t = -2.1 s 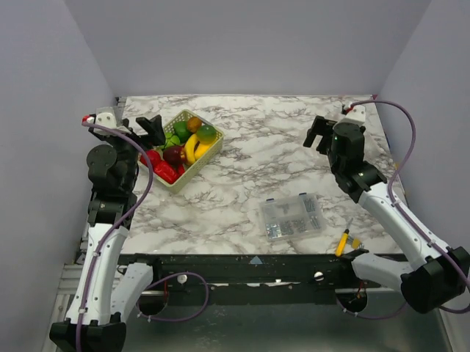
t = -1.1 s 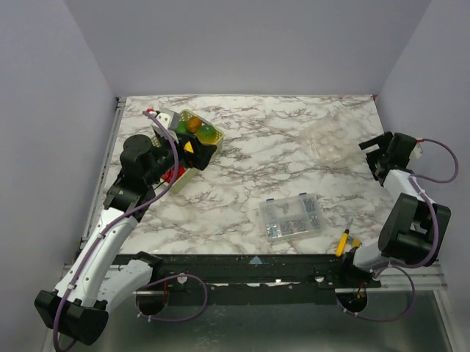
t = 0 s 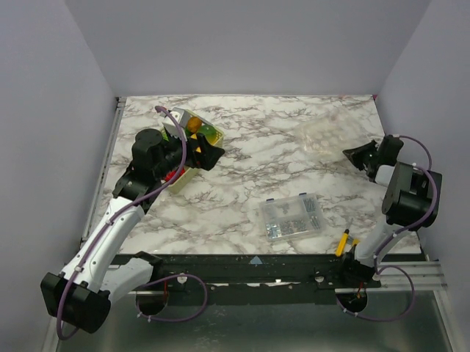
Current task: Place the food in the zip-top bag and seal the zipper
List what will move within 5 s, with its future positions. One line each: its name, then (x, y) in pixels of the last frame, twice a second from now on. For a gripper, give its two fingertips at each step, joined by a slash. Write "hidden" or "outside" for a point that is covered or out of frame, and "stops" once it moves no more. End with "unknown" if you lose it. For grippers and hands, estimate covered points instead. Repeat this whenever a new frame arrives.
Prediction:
clear zip-top bag: (332, 135) (306, 128) (261, 145) (246, 158) (236, 170) (231, 178) (229, 182) (232, 183) (235, 173) (231, 173) (235, 176)
robot's left gripper: (202, 142)/(224, 150) (204, 144)/(225, 150) (203, 145)/(224, 149) (201, 150)/(218, 145) (205, 137)/(226, 132) (220, 140)/(244, 133) (227, 149)/(233, 148) (227, 155)/(227, 155) (231, 154)/(232, 155) (235, 156)/(235, 157) (238, 158)/(238, 159)
robot's right gripper: (344, 151)/(344, 151) (329, 124)/(329, 124) (273, 148)/(273, 148) (251, 178)/(251, 178) (245, 186)/(245, 186) (245, 186)/(245, 186) (244, 188)/(244, 188) (243, 195)/(259, 183) (259, 179)/(282, 177) (261, 147)/(285, 155) (261, 164)/(277, 170)

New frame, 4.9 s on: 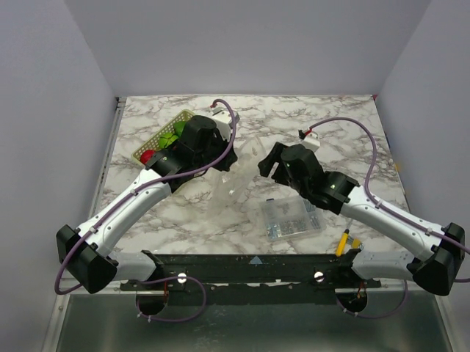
clear zip-top bag: (235, 176) (236, 177) (242, 178) (280, 149) (286, 153) (282, 151) (279, 151) (277, 151) stops
robot's left gripper: (237, 158)/(237, 158) (239, 159)/(239, 159) (235, 156)/(247, 162) (220, 145)/(240, 155) (213, 142)/(234, 150) (193, 144)/(214, 145) (169, 153)/(191, 150) (160, 153)/(184, 151) (160, 155)/(184, 154) (164, 157)/(185, 158) (164, 148)/(186, 145)
robot's right gripper: (260, 163)/(279, 170) (258, 161)/(271, 166) (262, 159)/(262, 159) (297, 132)/(297, 132) (265, 144)/(265, 144) (268, 139)/(268, 139) stops

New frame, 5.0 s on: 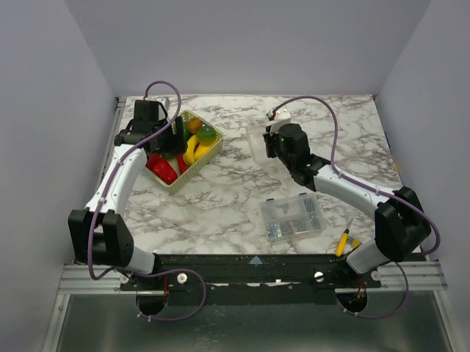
dark red apple: (175, 147) (229, 154) (256, 149) (256, 150) (262, 159) (279, 166) stops
robot's left gripper: (165, 148)/(186, 145) (229, 156)/(242, 153) (252, 154)/(262, 147) (249, 156)/(261, 146) (250, 158)/(267, 148) (239, 152)/(259, 147) (204, 147)/(228, 143) (180, 148)/(198, 143) (181, 155)/(195, 153) (184, 151)/(192, 151) (175, 149)/(184, 149)

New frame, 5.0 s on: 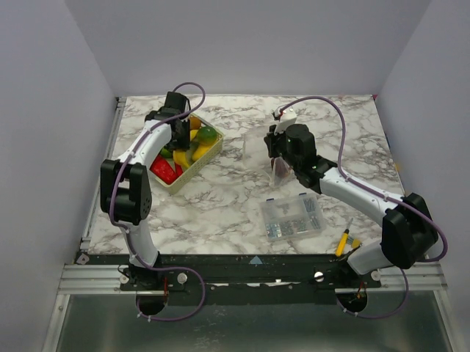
yellow banana bunch: (184, 149) (177, 153) (198, 157) (250, 170) (259, 155) (260, 143) (265, 161) (268, 172) stops
robot's left gripper: (175, 149)/(184, 149) (169, 153)/(178, 153) (190, 161)/(198, 159) (238, 176)/(244, 173) (250, 159)/(255, 154) (250, 148)/(255, 143) (248, 160)/(262, 152) (235, 158)/(250, 153) (197, 149)/(218, 144) (187, 141)/(208, 131) (192, 138)/(212, 128)

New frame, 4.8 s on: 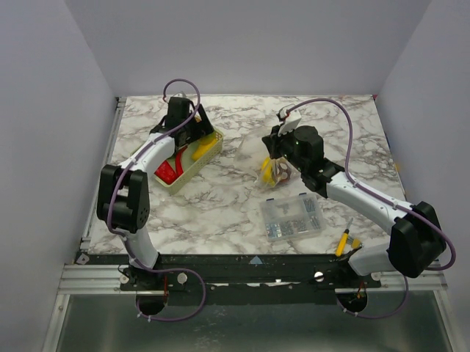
green-yellow mango: (204, 135) (203, 135) (201, 132) (209, 141) (235, 159) (255, 159) (261, 156) (263, 158) stops
small orange-brown fruit: (193, 125) hidden hidden (200, 138) hidden hidden hidden (200, 138) stops
robot's left gripper: (191, 138)/(211, 128) (195, 139)/(212, 132) (193, 136)/(204, 132) (194, 139)/(205, 136) (230, 171)/(239, 170) (248, 162)/(257, 160) (254, 152)/(268, 145) (233, 155)/(250, 151) (183, 163)/(204, 158) (161, 167)/(182, 156) (155, 143)/(177, 136)

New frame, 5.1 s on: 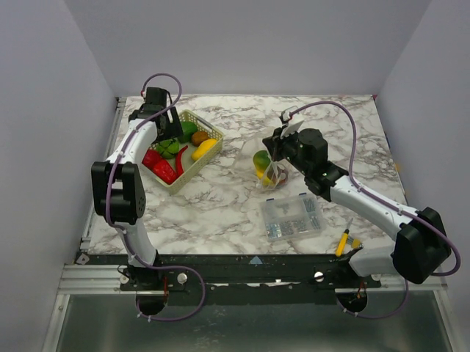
green-yellow mango: (262, 161) (260, 161) (259, 161) (258, 161) (260, 161) (261, 161) (263, 160) (268, 156) stops
green striped toy melon: (167, 147) (167, 147) (169, 147) (172, 143) (181, 140) (216, 156) (251, 161) (260, 164) (259, 165) (258, 167) (255, 168)
robot's left gripper: (154, 142)/(176, 136) (152, 144)/(175, 143) (157, 147)/(178, 147) (158, 147)/(177, 147) (168, 141)/(187, 138) (201, 156)/(217, 155) (240, 164)/(256, 163) (251, 164)/(266, 162) (238, 163)/(260, 162) (224, 169)/(238, 169) (237, 170)/(241, 169)

